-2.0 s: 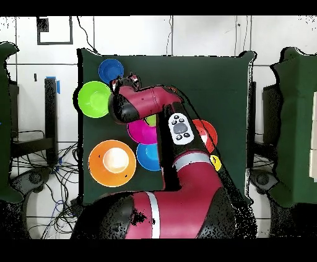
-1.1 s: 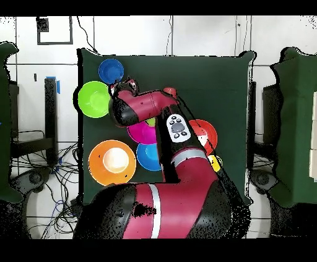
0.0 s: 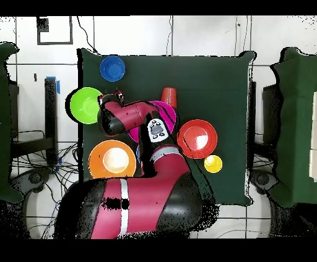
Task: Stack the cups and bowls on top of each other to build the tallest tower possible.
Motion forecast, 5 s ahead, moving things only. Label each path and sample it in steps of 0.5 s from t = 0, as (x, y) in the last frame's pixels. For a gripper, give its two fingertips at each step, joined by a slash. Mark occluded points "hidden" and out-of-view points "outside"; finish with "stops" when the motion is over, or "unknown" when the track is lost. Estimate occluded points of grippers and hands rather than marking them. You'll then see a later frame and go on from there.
gripper: (104, 91)/(113, 89) (104, 86)/(113, 84) (109, 78)/(119, 75) (111, 74)/(121, 72) (115, 74)/(125, 71) (121, 81)/(131, 79) (113, 82)/(123, 80) (108, 86)/(118, 84) (108, 91)/(118, 88) (108, 96)/(118, 93) (100, 96)/(110, 93)

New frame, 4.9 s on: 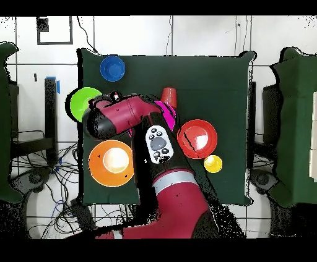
gripper: (101, 96)/(111, 93) (97, 97)/(106, 94) (104, 99)/(114, 95) (112, 104)/(121, 101) (112, 107)/(121, 104) (111, 102)/(121, 99) (113, 93)/(123, 90) (132, 86)/(143, 85) (188, 83)/(201, 85) (203, 84)/(217, 85) (176, 88)/(190, 86)

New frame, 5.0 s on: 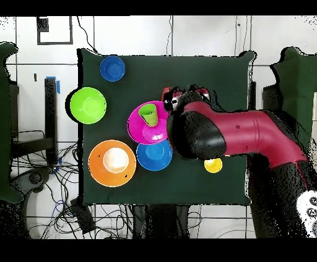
gripper: (176, 88)/(190, 86) (156, 88)/(169, 85) (126, 86)/(138, 81) (116, 79)/(128, 74) (116, 79)/(129, 74) (123, 78)/(136, 74) (138, 76)/(151, 73) (139, 79)/(152, 75) (138, 81)/(150, 78) (135, 84)/(147, 81) (121, 89)/(132, 86)

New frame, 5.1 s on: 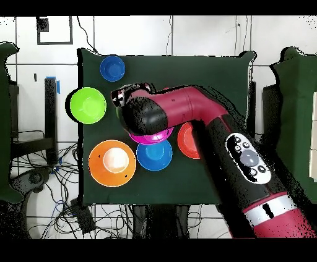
gripper: (121, 89)/(132, 86) (98, 95)/(109, 91) (89, 89)/(101, 85) (102, 79)/(113, 76) (116, 81)/(126, 78) (115, 84)/(126, 81) (109, 84)/(119, 81) (111, 85)/(121, 82) (113, 90)/(122, 87) (107, 92)/(117, 90) (102, 94)/(112, 91)

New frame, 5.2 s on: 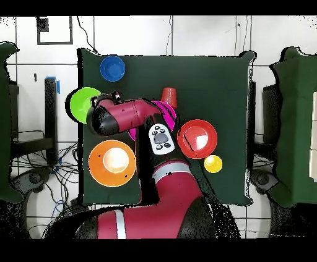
gripper: (102, 95)/(111, 93) (106, 99)/(115, 97) (107, 104)/(116, 102) (104, 105)/(113, 102) (103, 100)/(113, 97) (115, 87)/(126, 85) (109, 85)/(119, 83) (101, 90)/(111, 87) (102, 94)/(112, 91) (100, 97)/(110, 95) (97, 102)/(106, 98)

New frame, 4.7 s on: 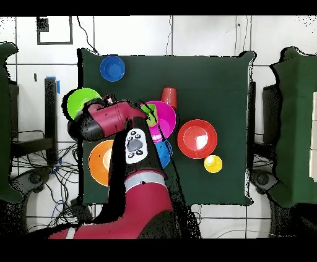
gripper: (98, 99)/(108, 96) (97, 103)/(106, 100) (99, 107)/(108, 104) (98, 109)/(107, 106) (97, 111)/(105, 107) (96, 112)/(104, 108) (97, 112)/(106, 109) (99, 110)/(107, 107) (99, 109)/(107, 107) (100, 105)/(101, 105) (97, 101)/(97, 101)

